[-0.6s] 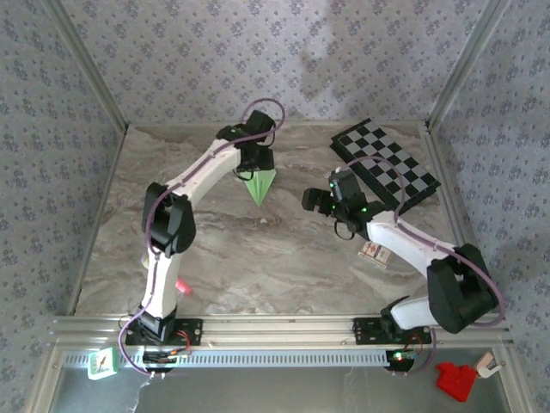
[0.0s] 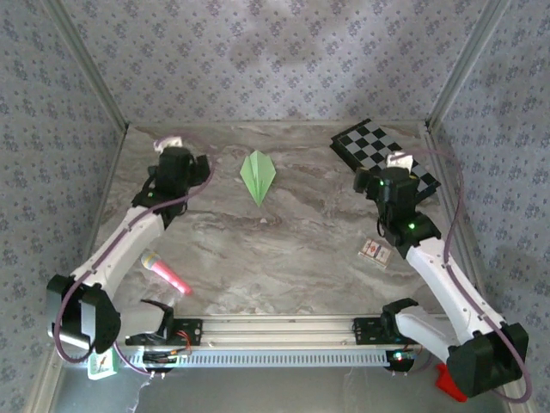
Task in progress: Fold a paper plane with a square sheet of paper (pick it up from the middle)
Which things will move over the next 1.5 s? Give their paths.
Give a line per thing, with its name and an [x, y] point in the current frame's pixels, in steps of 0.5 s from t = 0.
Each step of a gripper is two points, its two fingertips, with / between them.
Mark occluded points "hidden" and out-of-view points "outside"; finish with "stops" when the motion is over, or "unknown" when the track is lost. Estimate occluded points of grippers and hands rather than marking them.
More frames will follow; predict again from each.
robot's left gripper: [165, 167]/[198, 160] [137, 209]/[168, 199] [152, 204]/[182, 200] [157, 200]/[186, 198]
robot's right gripper: [366, 170]/[401, 177] [381, 206]/[412, 213] [371, 200]/[402, 203] [365, 195]/[395, 195]

